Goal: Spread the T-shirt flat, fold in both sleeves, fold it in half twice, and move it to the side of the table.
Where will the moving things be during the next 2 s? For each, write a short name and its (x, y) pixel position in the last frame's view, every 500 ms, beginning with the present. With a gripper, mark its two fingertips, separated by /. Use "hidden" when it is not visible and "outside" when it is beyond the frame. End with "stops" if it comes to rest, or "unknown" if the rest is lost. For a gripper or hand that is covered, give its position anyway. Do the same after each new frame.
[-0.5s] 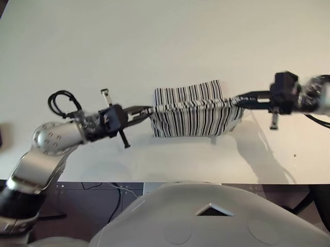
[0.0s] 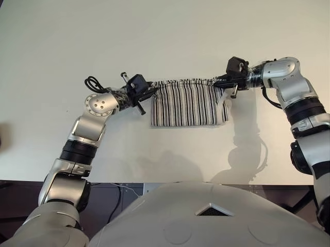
striped T-shirt: (189, 103) (193, 96) (269, 87) (329, 81) (328, 86)
left gripper: (155, 84)/(157, 89) (137, 60)/(145, 66) (128, 51)/(137, 57) (124, 49)/(135, 54) (139, 66)/(149, 67)
right gripper: (213, 85)/(215, 80) (196, 94)/(197, 85) outside outside (238, 57)/(246, 56)

